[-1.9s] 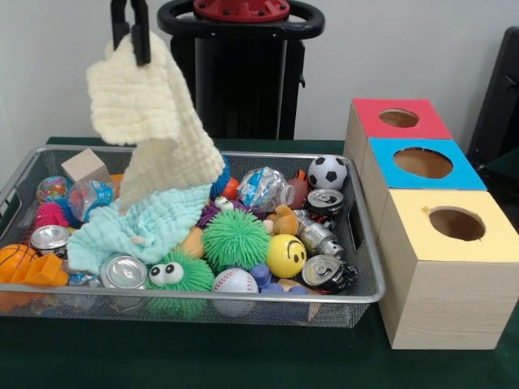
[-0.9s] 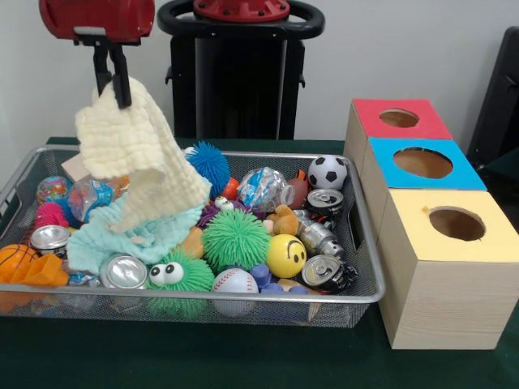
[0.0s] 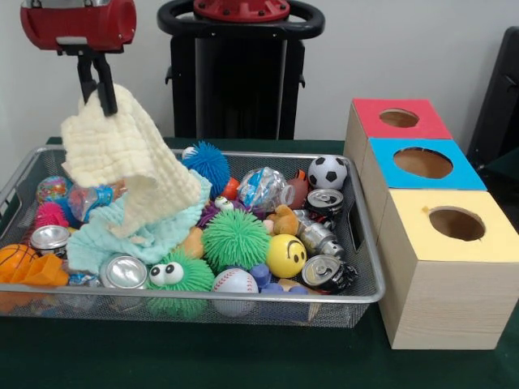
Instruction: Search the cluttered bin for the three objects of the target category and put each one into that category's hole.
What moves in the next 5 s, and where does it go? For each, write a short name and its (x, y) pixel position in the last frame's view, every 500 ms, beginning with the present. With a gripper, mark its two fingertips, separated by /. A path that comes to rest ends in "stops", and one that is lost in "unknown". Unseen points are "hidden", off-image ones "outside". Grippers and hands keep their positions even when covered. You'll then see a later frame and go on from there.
cream cloth: (128, 160) (99, 126) (58, 99) (41, 106) (18, 127) (23, 143) (53, 150) (85, 172) (95, 199) (96, 204) (96, 204)
gripper: (98, 113)/(98, 113) (59, 73)/(59, 73) outside outside outside outside (18, 100)/(18, 100) (69, 119)/(52, 119) (111, 119)/(76, 120) (189, 83)/(151, 83) (311, 88)/(276, 91)

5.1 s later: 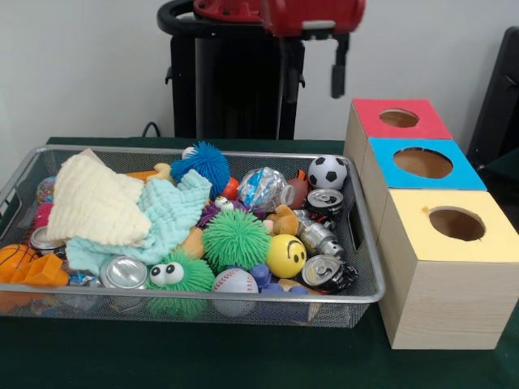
gripper: (329, 95)/(295, 99) (379, 147)/(347, 154) (362, 187)/(326, 193) (343, 206)/(304, 212) (285, 231)/(243, 235) (232, 255)/(193, 257) (199, 251)/(160, 252) (227, 232)/(187, 234) (268, 239)/(230, 243) (279, 266)/(245, 271) (290, 245)/(259, 252)

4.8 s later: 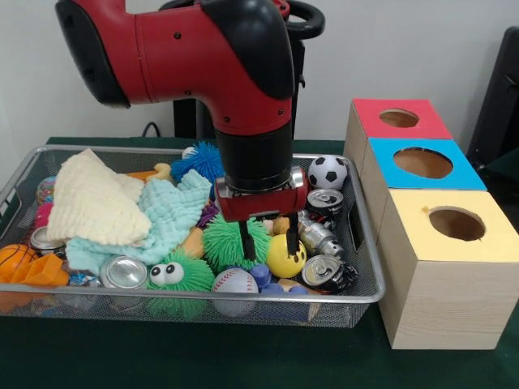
green spiky ball with eyes: (236, 240) (236, 240) (234, 240) (231, 239) (231, 238) (235, 241) (238, 241) (235, 243) (234, 243) (231, 244) (223, 241)
gripper: (285, 255)/(253, 260) (296, 237)/(265, 244) (303, 241)/(274, 248) (286, 238)/(256, 245) (272, 216)/(243, 222) (273, 215)/(243, 221) (286, 225)/(259, 231) (282, 235)/(255, 242) (273, 232)/(247, 238) (251, 245)/(251, 245) (241, 232)/(241, 232)

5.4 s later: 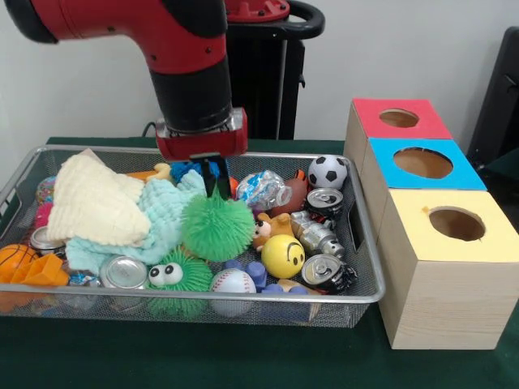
green spiky ball with eyes: (217, 226) (183, 194) (157, 174) (120, 190) (150, 173) (249, 146) (315, 186) (323, 232) (324, 238) stops
gripper: (217, 197)/(217, 197) (178, 159)/(178, 159) (145, 135)/(145, 135) (111, 152)/(111, 152) (140, 131)/(140, 131) (252, 90)/(252, 90) (346, 68)/(304, 70) (356, 81)/(311, 83) (335, 89)/(291, 92) (278, 109)/(234, 112) (166, 122)/(124, 123)

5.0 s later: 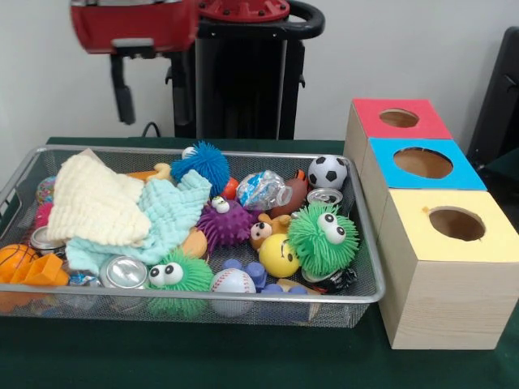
silver can: (124, 280) (124, 280) (124, 280) (130, 281) (141, 283) (144, 282) (144, 275) (139, 278) stops
green spiky ball with eyes: (180, 284) (180, 284) (180, 284) (184, 284) (192, 285) stops
gripper: (169, 122)/(126, 123) (83, 142)/(46, 141) (84, 202)/(50, 201) (124, 265)/(91, 266) (142, 283)/(116, 285) (143, 281)/(112, 284) (169, 260)/(135, 264) (183, 239)/(149, 243) (196, 195)/(162, 199) (231, 144)/(197, 148) (218, 112)/(184, 114)

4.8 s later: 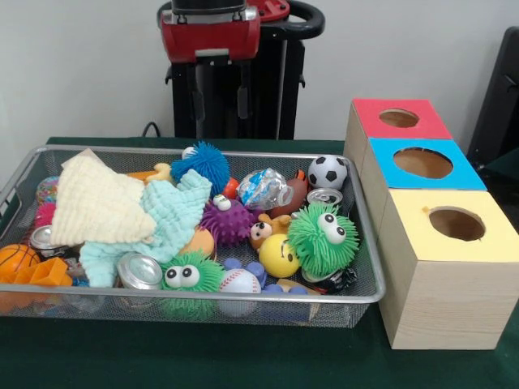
cream cloth: (99, 204) (99, 204) (99, 204) (99, 204) (99, 204) (99, 204) (99, 205) (99, 207) (101, 214) stops
gripper: (237, 116)/(202, 119) (175, 117)/(143, 118) (158, 127)/(128, 128) (185, 140)/(156, 142) (195, 167)/(169, 171) (177, 169)/(153, 172) (158, 175)/(134, 178) (164, 199)/(141, 202) (172, 213)/(148, 216) (160, 224)/(160, 224) (170, 213)/(170, 213)

